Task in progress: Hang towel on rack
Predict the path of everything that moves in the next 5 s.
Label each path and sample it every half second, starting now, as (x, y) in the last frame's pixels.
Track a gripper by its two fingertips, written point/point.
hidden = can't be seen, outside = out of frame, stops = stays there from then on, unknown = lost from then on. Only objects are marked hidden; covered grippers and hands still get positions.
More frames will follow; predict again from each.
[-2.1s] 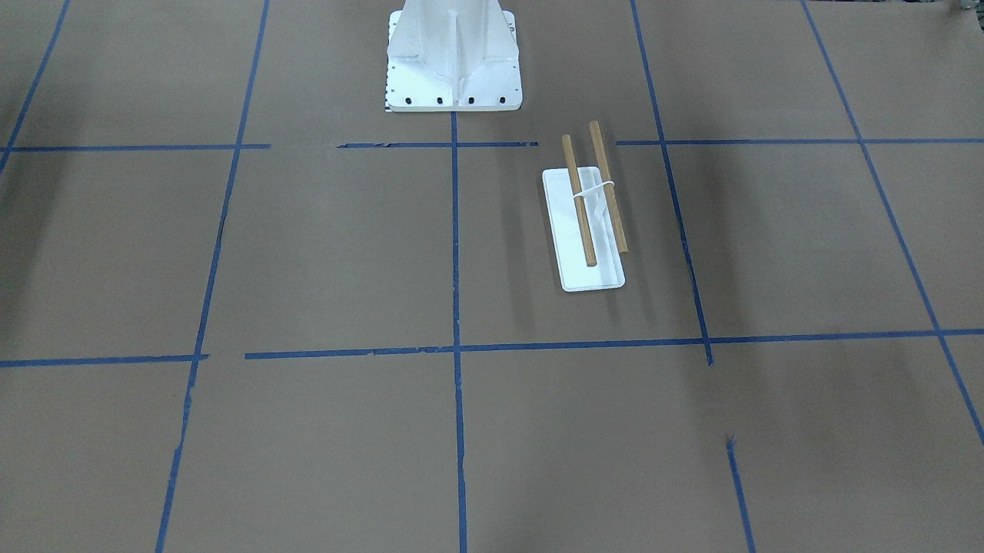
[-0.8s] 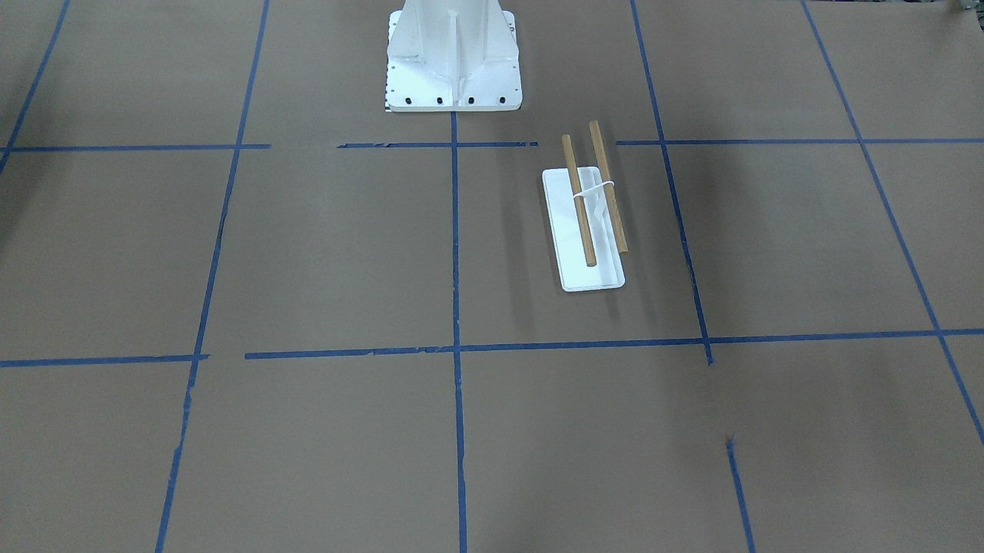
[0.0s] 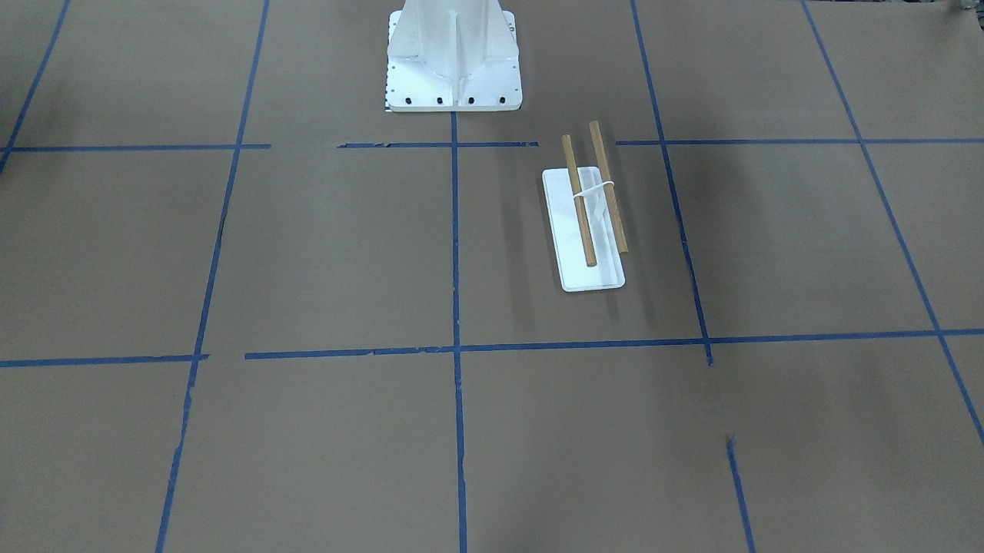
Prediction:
purple towel: hidden hidden hidden hidden hidden hidden hidden hidden (171, 312) (261, 270) (376, 216)
robot's left gripper: outside outside outside outside outside outside outside outside outside (922, 297)/(869, 277) (739, 263)/(703, 243)
robot's right gripper: outside outside outside outside outside outside outside outside (76, 276)/(71, 278) (301, 219)/(297, 222) (379, 146)/(376, 149)

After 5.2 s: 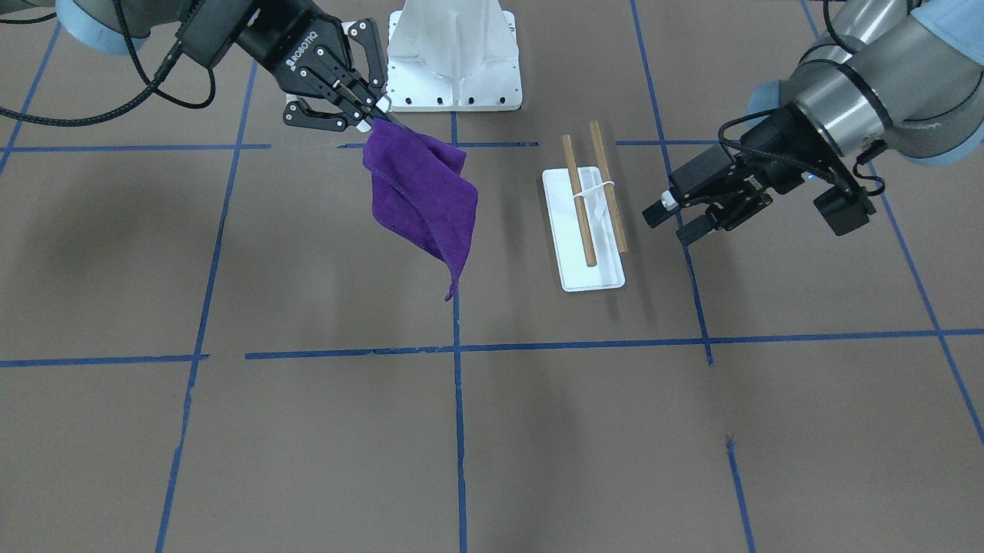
purple towel: (423, 194) (439, 175) (455, 156) (464, 144) (466, 138) (470, 148) (479, 191) (487, 210) (496, 218) (497, 218) (473, 191)
robot's left gripper: (677, 241)/(646, 222) (558, 211)/(532, 200) (515, 192)/(488, 181) (506, 188)/(478, 177) (497, 190)/(476, 182) (485, 190)/(484, 190) (486, 190)/(485, 190) (488, 189)/(487, 189) (475, 181)/(474, 180) (457, 151)/(456, 151) (424, 124)/(424, 123)
robot's right gripper: (399, 131)/(395, 135) (433, 95)/(430, 99) (439, 89)/(436, 93) (454, 83)/(451, 87) (457, 71)/(454, 75) (457, 66)/(454, 71) (466, 34)/(437, 81) outside/(341, 67) (180, 48)/(132, 107) outside outside

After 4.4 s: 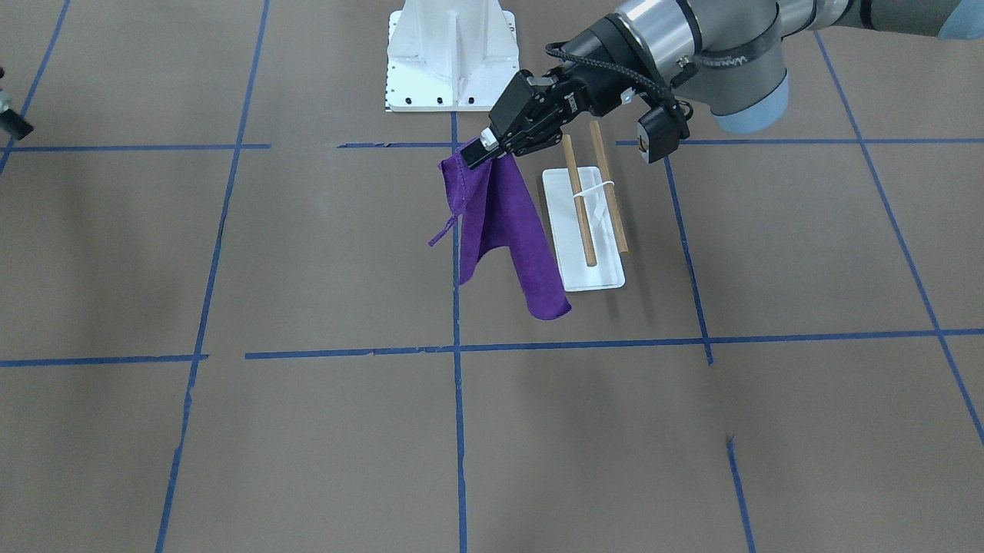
purple towel: (503, 224) (478, 197) (454, 171) (474, 163) (531, 173) (580, 182) (605, 188) (608, 196) (596, 200) (584, 203) (584, 203)
robot's left gripper: (464, 161)/(463, 161) (426, 128)/(425, 127) (433, 123)/(432, 122) (473, 121)/(472, 120) (548, 146)/(547, 146) (635, 153)/(634, 153) (686, 176)/(685, 176) (694, 196)/(693, 196) (711, 198)/(692, 205) (744, 190)/(695, 202) (793, 199)/(736, 209)
robot's right gripper: (4, 133)/outside outside outside outside outside outside stops

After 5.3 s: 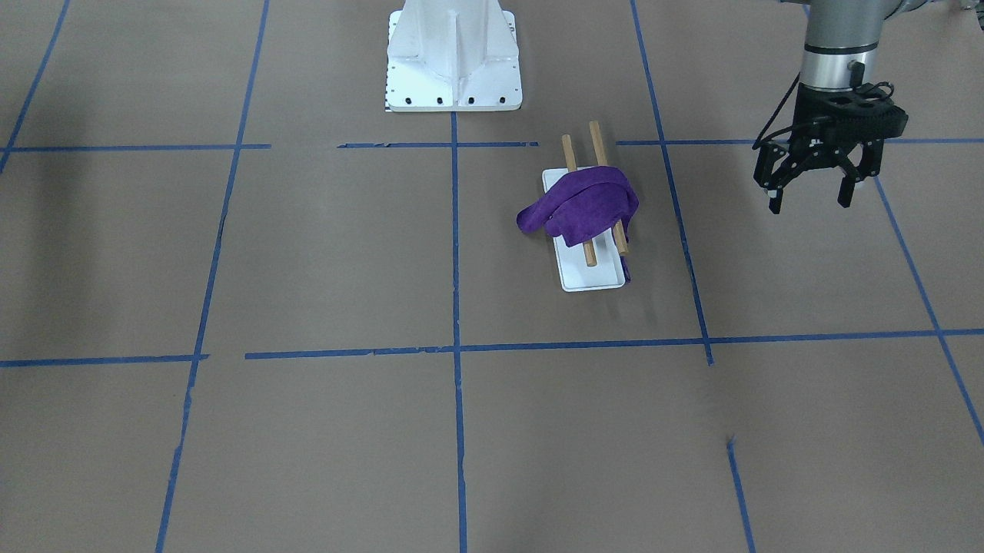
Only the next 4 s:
robot's left gripper: (836, 207)/(773, 213) (895, 232)/(828, 229) (982, 233)/(914, 227) outside outside stops

